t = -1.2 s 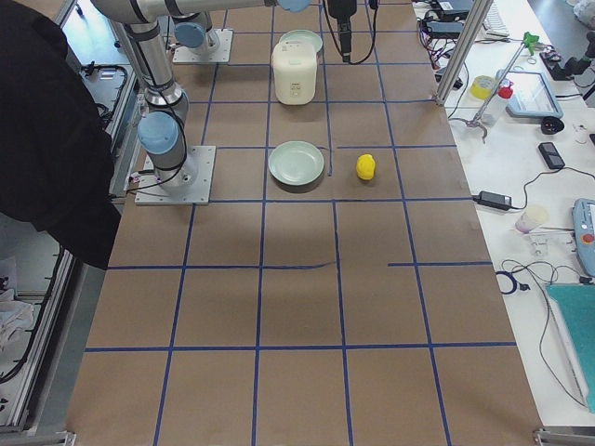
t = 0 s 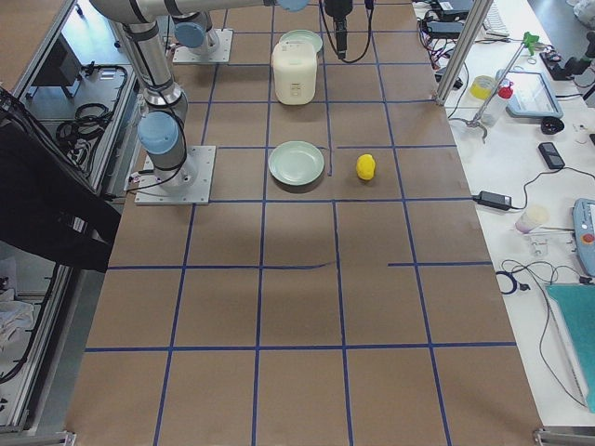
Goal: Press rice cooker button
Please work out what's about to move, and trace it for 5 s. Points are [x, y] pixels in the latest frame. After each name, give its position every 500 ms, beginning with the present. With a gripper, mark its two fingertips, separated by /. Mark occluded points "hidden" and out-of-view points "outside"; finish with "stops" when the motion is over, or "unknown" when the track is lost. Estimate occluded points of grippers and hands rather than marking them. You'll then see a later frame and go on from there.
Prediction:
black gripper: [341, 59]/[341, 57] [322, 59]/[322, 56] [304, 58]/[304, 56] [298, 54]/[298, 52] [297, 57]/[297, 55] [297, 61]/[297, 59] [297, 62]/[297, 60] [297, 62]/[297, 60] [300, 61]/[300, 59] [306, 57]/[306, 56] [311, 54]/[311, 53]

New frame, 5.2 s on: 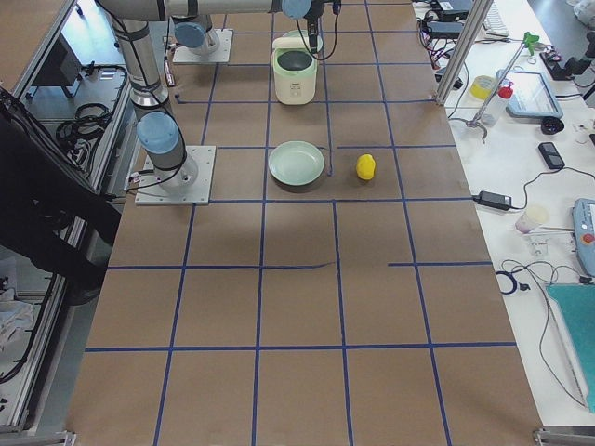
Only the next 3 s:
white rice cooker lid: [294, 43] [294, 32] [294, 21] stops
black gripper: [314, 53]/[314, 51] [327, 54]/[327, 52] [340, 55]/[340, 52] [347, 58]/[347, 56] [346, 56]/[346, 54] [343, 54]/[343, 51] [342, 53]/[342, 50]

